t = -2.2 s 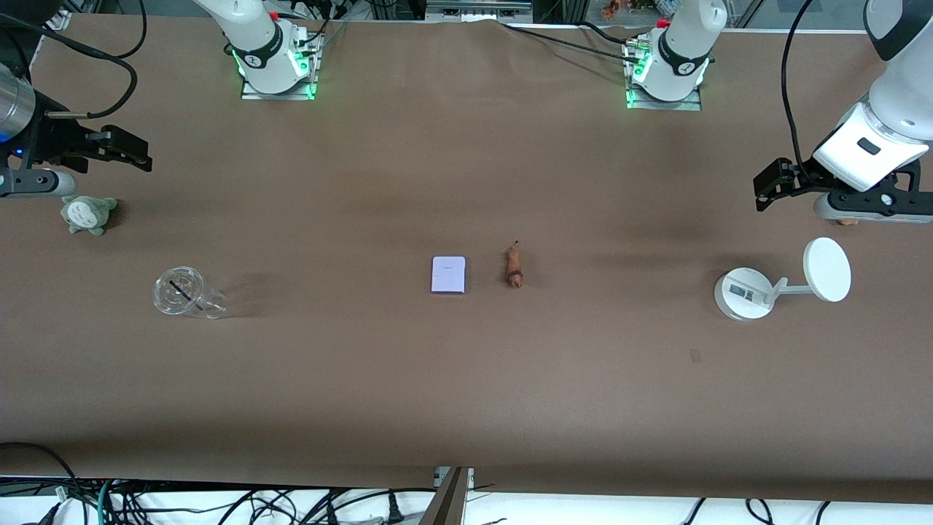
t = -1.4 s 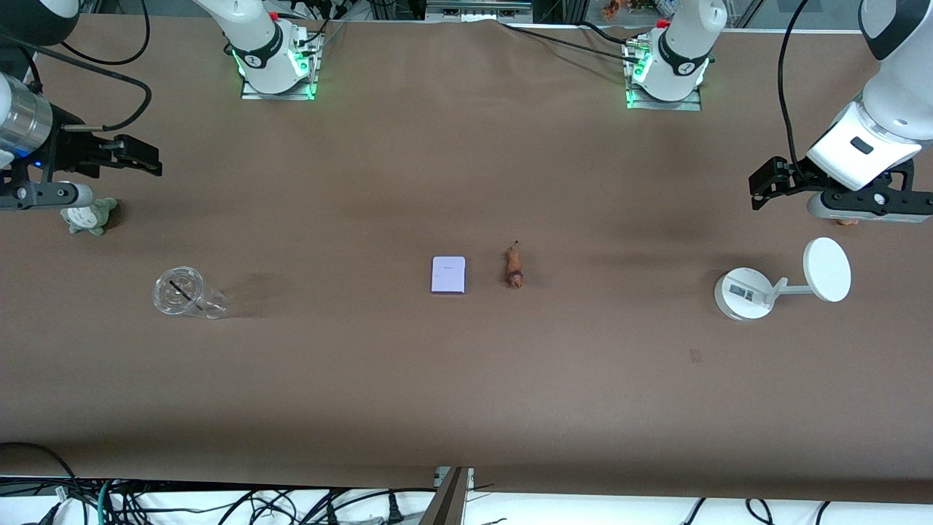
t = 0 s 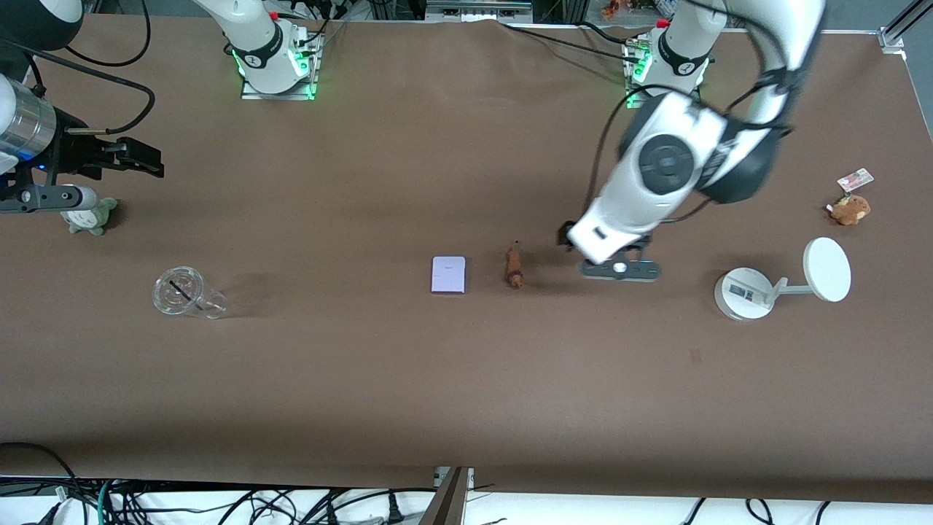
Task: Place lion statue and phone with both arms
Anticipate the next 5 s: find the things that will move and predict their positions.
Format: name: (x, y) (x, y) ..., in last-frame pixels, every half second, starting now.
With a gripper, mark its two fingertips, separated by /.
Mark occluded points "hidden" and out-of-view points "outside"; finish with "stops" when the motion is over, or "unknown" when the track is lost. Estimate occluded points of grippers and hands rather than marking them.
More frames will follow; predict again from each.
brown lion statue: (515, 267) hidden hidden hidden hidden hidden (698, 293) stops
robot's left gripper: (568, 247)/(614, 250) (500, 263)/(540, 264) (494, 268)/(533, 270) (502, 269)/(522, 270) (533, 273)/(548, 272) (626, 271)/(643, 270) (687, 294)/(704, 293) (685, 302)/(700, 303) (693, 302)/(707, 302) (686, 302)/(703, 302) (682, 302)/(723, 303)
robot's right gripper: (103, 174)/(160, 172) (103, 174)/(160, 172) (102, 174)/(159, 172) (126, 181)/(182, 176) (193, 208)/(248, 208) (292, 249)/(341, 255) (361, 280)/(404, 288) (400, 291)/(440, 297) (422, 295)/(460, 298) (429, 296)/(467, 297) (433, 294)/(466, 295)

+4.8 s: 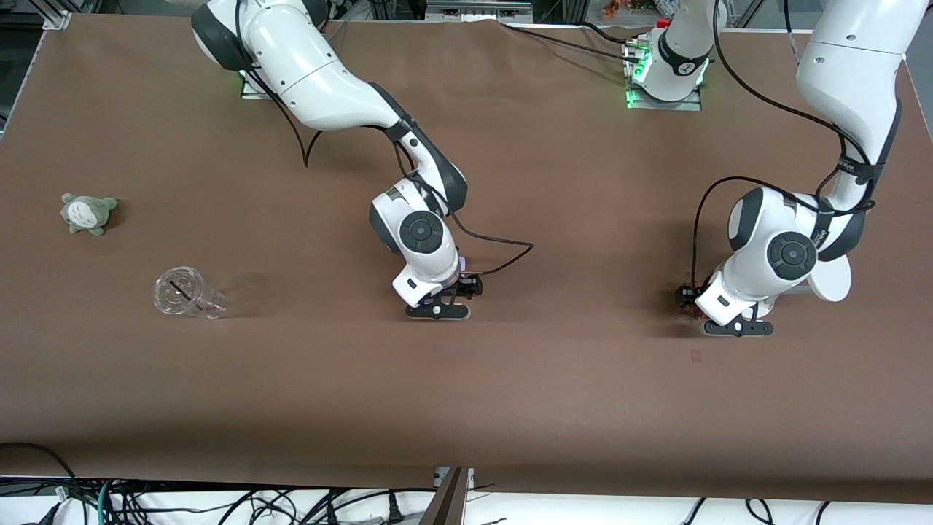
lavender folded phone: (449, 274) (449, 274) (424, 274) (343, 276) (283, 293) (283, 304) (277, 312) stops
robot's left gripper: (682, 304)/(711, 304) (695, 293)/(742, 294) (737, 272)/(794, 271) (778, 243)/(840, 245) (768, 220)/(827, 222) stops
robot's right gripper: (430, 295)/(467, 295) (433, 295)/(465, 295) (406, 299)/(440, 301) (319, 306)/(357, 305) (261, 319)/(298, 320) (259, 327)/(292, 329) (262, 332)/(295, 333) (253, 333)/(285, 334) (247, 332)/(286, 334) (221, 284)/(268, 287) (145, 197)/(202, 202)

